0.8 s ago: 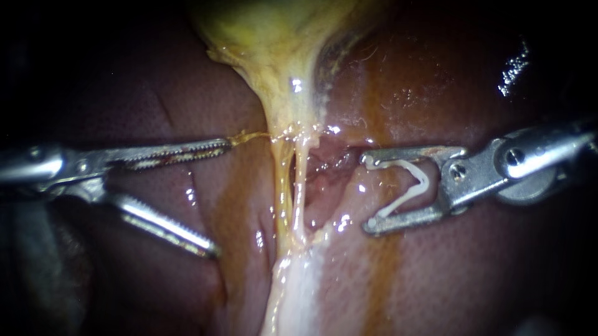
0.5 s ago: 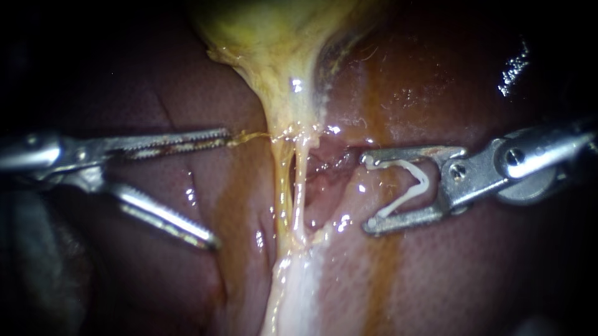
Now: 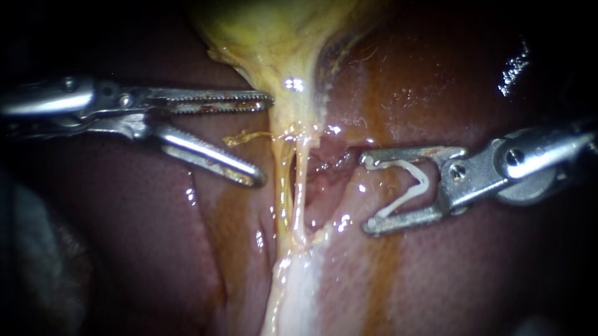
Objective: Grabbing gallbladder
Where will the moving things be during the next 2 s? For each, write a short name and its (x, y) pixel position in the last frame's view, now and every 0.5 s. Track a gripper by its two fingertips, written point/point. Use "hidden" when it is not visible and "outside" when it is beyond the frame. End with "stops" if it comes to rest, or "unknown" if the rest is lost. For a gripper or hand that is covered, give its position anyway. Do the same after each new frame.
left gripper: (273, 100)/(263, 181) (282, 126)/(279, 152) (269, 117)/(266, 133) (257, 104)/(254, 112) (249, 85)/(244, 91)

